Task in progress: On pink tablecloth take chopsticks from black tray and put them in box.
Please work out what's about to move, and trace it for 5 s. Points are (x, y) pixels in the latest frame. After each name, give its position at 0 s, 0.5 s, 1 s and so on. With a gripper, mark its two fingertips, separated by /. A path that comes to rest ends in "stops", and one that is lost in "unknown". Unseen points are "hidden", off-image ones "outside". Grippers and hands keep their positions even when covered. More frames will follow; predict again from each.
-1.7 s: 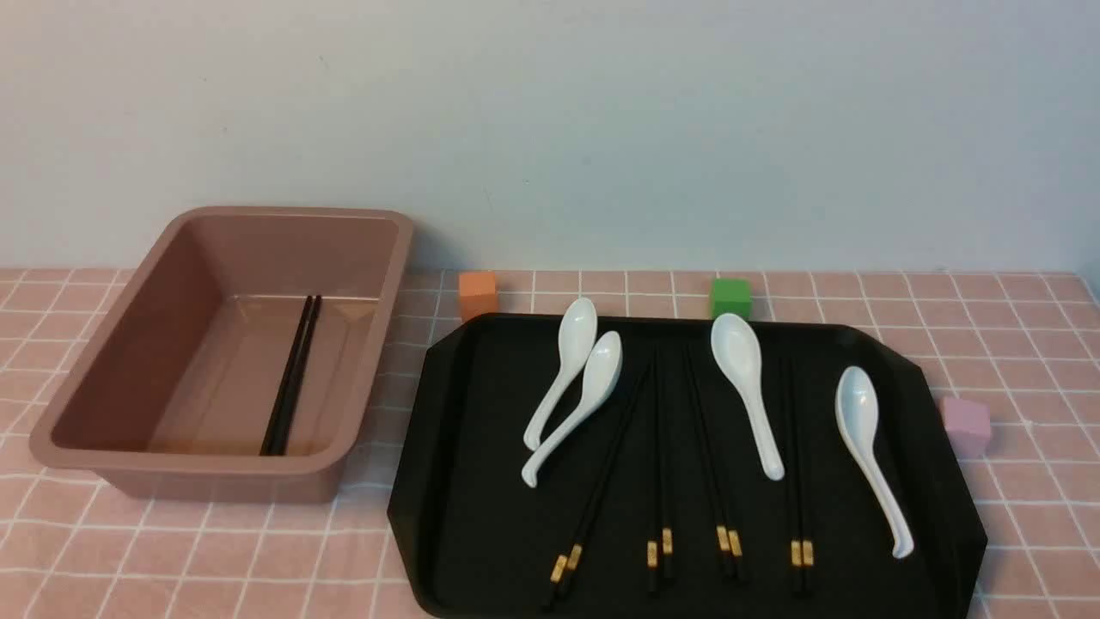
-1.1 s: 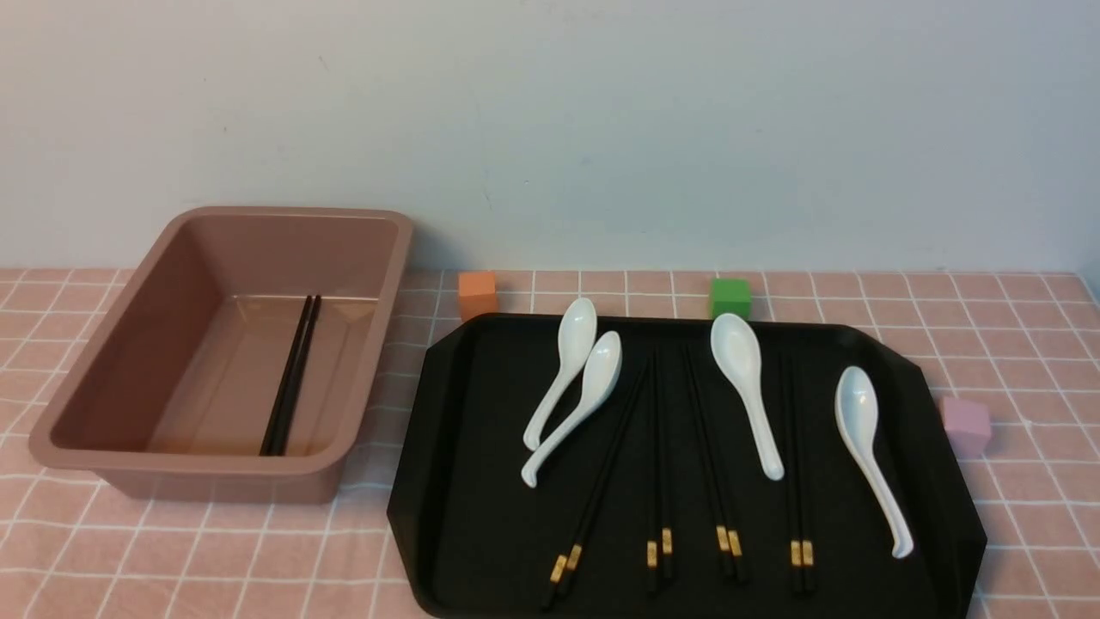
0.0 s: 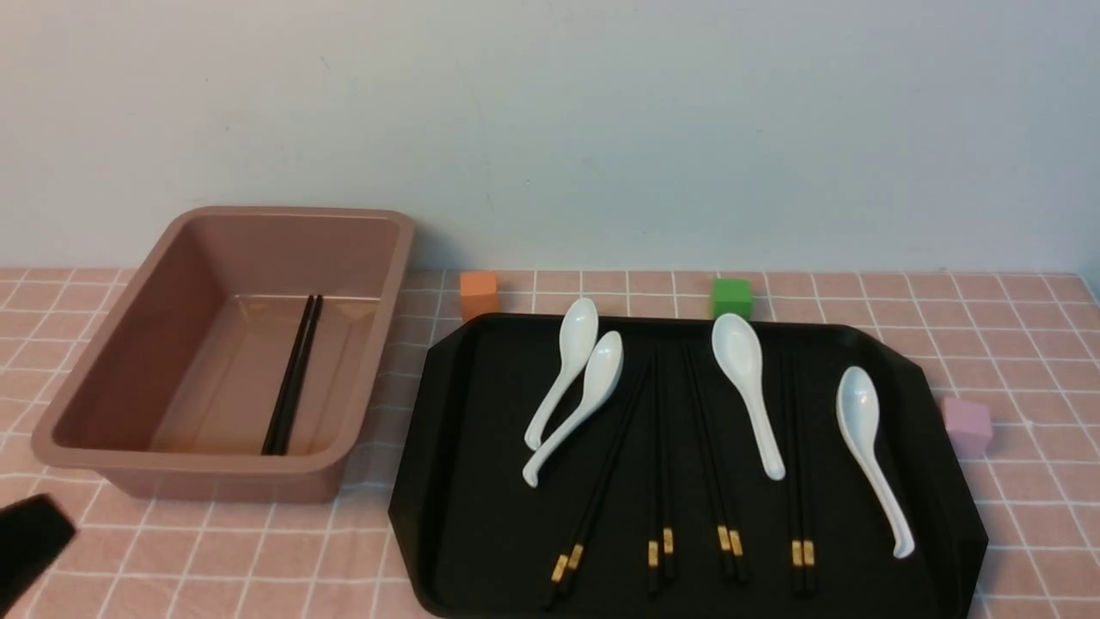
black chopstick pair with gold bands: (602, 481) (602, 481) (602, 481) (602, 481) (602, 481) (602, 481) (605, 482) (595, 474) (598, 371) (424, 280) (283, 291)
robot's left gripper: (57, 524)/(58, 524) (333, 555)/(333, 555) (552, 578)/(552, 578) (571, 569)/(581, 572) (577, 531)/(610, 546) (569, 531)/(615, 554) (568, 539)/(612, 562) (552, 526)/(568, 533) (554, 450)/(573, 455) (399, 335)/(421, 339) (183, 371)/(204, 369)

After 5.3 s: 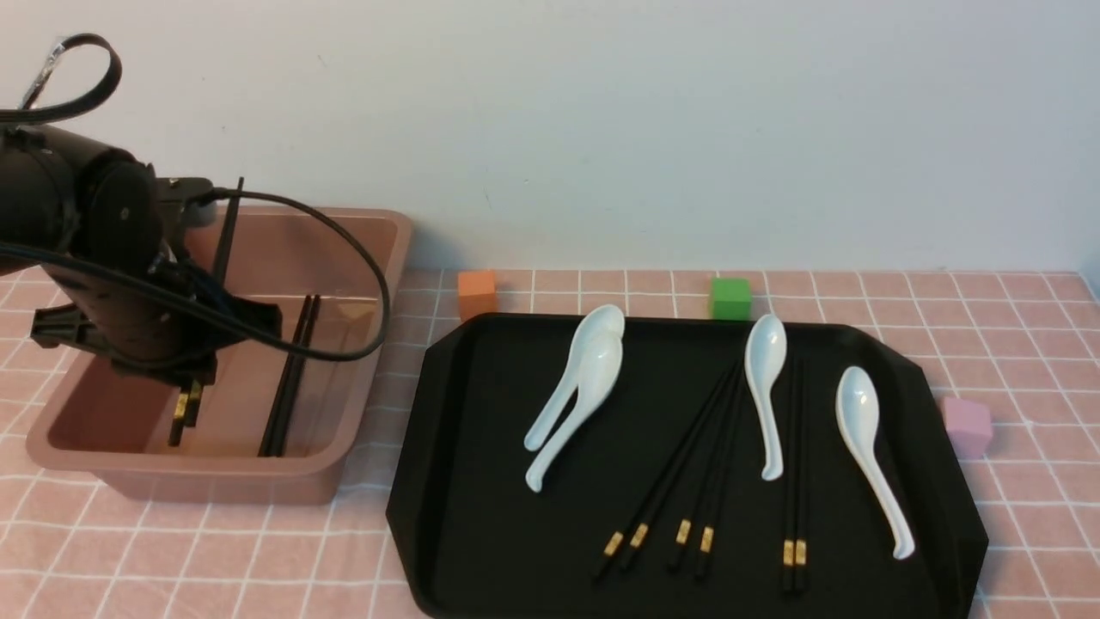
black chopstick pair with gold bands: (210, 311) (226, 343) (243, 374) (249, 387) stops
robot's left gripper: (192, 377)/(212, 376) (174, 363)/(219, 363) (156, 252)/(164, 250) (12, 450)/(12, 450) outside outside outside outside outside stops

